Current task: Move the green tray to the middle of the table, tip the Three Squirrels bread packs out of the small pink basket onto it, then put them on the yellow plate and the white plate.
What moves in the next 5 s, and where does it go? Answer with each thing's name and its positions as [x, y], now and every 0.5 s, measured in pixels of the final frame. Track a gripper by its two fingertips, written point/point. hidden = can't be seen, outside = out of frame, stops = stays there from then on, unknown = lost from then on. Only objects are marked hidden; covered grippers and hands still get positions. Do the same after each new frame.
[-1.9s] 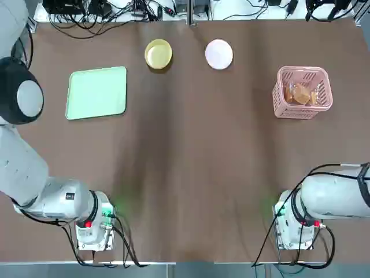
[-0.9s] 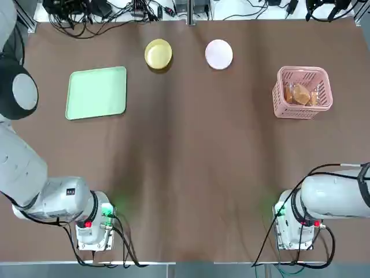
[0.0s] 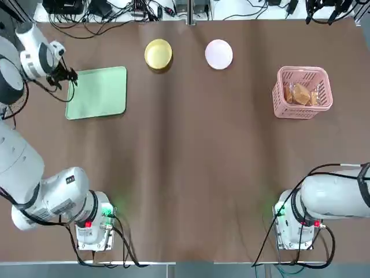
green tray: [97, 93] [97, 93] [97, 93] [98, 93] [104, 109] [134, 115] [177, 102] [192, 101] [188, 108] [185, 112] [185, 112]
left gripper: [61, 89]/[77, 85] [60, 100]/[73, 97] [65, 101]/[70, 99] [68, 101]/[72, 100] [73, 110]/[76, 109] [102, 111]/[106, 110] [144, 101]/[148, 99] [158, 100]/[162, 99] [154, 104]/[158, 104] [147, 92]/[158, 90] [118, 52]/[134, 47]
right gripper: [307, 24]/[330, 24] [307, 24]/[330, 24] [307, 24]/[330, 24] [307, 24]/[330, 24] [307, 24]/[330, 24] [307, 24]/[330, 24] [308, 24]/[331, 24] [297, 33]/[317, 34] [282, 64]/[300, 64] [276, 80]/[292, 80] [274, 88]/[287, 88]

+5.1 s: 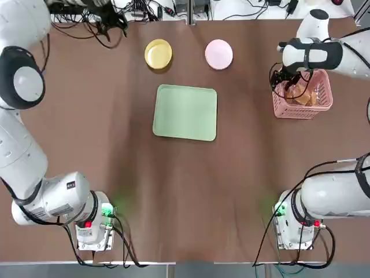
pink basket: [302, 93] [302, 93] [302, 92] [301, 86] [295, 72] [268, 65] [233, 65] [205, 66] [184, 69] [174, 75] [169, 83]
wrapped bread pack: [301, 94] [301, 94] [301, 93] [301, 87] [296, 73] [271, 63] [239, 62] [211, 64] [193, 70] [204, 90] [209, 98]
wrapped bread pack: [289, 94] [289, 94] [289, 93] [289, 86] [288, 73] hidden hidden hidden hidden [178, 81] [177, 85]
wrapped bread pack: [311, 98] [311, 98] [311, 97] [310, 91] [305, 78] [283, 71] hidden hidden hidden hidden hidden
left gripper: [109, 41]/[126, 36] [86, 20]/[101, 16] [78, 18]/[94, 13] [73, 24]/[89, 19] [72, 25]/[89, 22] [72, 24]/[89, 20] [72, 23]/[89, 19] [72, 23]/[89, 19] [73, 20]/[90, 16] outside outside
right gripper: [274, 90]/[286, 90] [276, 92]/[282, 91] [278, 91]/[281, 91] [278, 84]/[282, 83] [276, 66]/[279, 66] [254, 51]/[256, 51] [225, 43]/[227, 44] [201, 43]/[203, 46] [183, 49]/[184, 51] [174, 56]/[174, 58] [168, 65]/[168, 67]

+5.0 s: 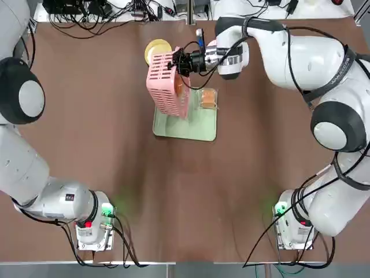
pink basket: [169, 83] [165, 83] [161, 83] [158, 85] [159, 87] [163, 88] [166, 87] [175, 90] [175, 90] [171, 86] [169, 81]
wrapped bread pack: [177, 85] [174, 86] [171, 87] [174, 92] [181, 97] [182, 98] [184, 99] [189, 100] stops
right gripper: [168, 65]/[168, 67] [165, 65]/[165, 68] [162, 66]/[163, 68] [162, 69]/[162, 72] [166, 73]/[166, 75] [170, 75]/[170, 77] [175, 76]/[175, 79] [186, 81]/[185, 83] [184, 79]/[184, 82] [185, 78]/[185, 80] [184, 76]/[183, 78]

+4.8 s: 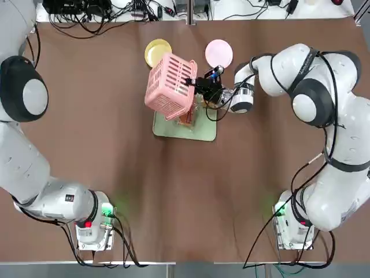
pink basket: [171, 86] [166, 73] [164, 67] [161, 65] [156, 68] [157, 66] [169, 54] [186, 47] [228, 56] [261, 66] [280, 75]
left gripper: outside outside outside [91, 19]/[108, 16] [92, 19]/[109, 17] [99, 23]/[116, 21] [117, 31]/[134, 31] [134, 42]/[151, 43] [149, 59]/[166, 61] [159, 73]/[175, 77] [161, 84]/[176, 88]
right gripper: [186, 81]/[185, 83] [181, 69]/[180, 72] [177, 63]/[177, 66] [174, 61]/[173, 63] [168, 62]/[167, 65] [168, 56]/[168, 58] [178, 38]/[178, 41] [193, 27]/[193, 29] [228, 40]/[230, 42] [254, 53]/[256, 54] [266, 66]/[269, 66]

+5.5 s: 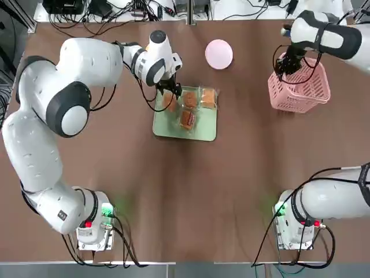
pink basket: [299, 85] [298, 93] [297, 96] stops
wrapped bread pack: [169, 101] [169, 102] [169, 103] [168, 105] [167, 106] [165, 108] [166, 115] [163, 115] stops
left gripper: [162, 95]/[177, 99] [160, 95]/[174, 99] [162, 96]/[175, 100] [162, 98]/[175, 103] [160, 101]/[174, 105] [158, 104]/[173, 108] [158, 111]/[174, 114] [155, 110]/[170, 114] [162, 103]/[178, 105] [173, 94]/[189, 94] [184, 85]/[200, 83]
right gripper: [279, 79]/[282, 79] [275, 88]/[279, 88] [272, 92]/[279, 92] [283, 68]/[296, 68] [299, 38]/[317, 39] [314, 8]/[337, 9] [313, 12]/[335, 13] [312, 13]/[335, 14] stops

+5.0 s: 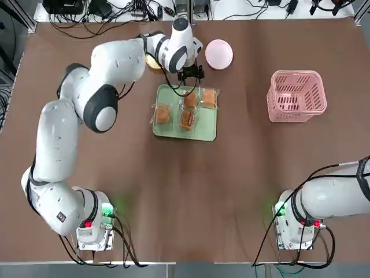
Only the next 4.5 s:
wrapped bread pack: [190, 99] [190, 100] [190, 101] [188, 104] [180, 105] [173, 103] [170, 101] [168, 101] stops
wrapped bread pack: [162, 114] [162, 114] [162, 114] [162, 114] [162, 115] [162, 121] stops
left gripper: [184, 85]/[200, 83] [184, 90]/[200, 88] [184, 95]/[199, 95] [180, 99]/[195, 100] [172, 100]/[186, 103] [163, 95]/[177, 97] [158, 91]/[173, 93] [153, 81]/[167, 85] [161, 80]/[176, 84] [175, 96]/[191, 100]

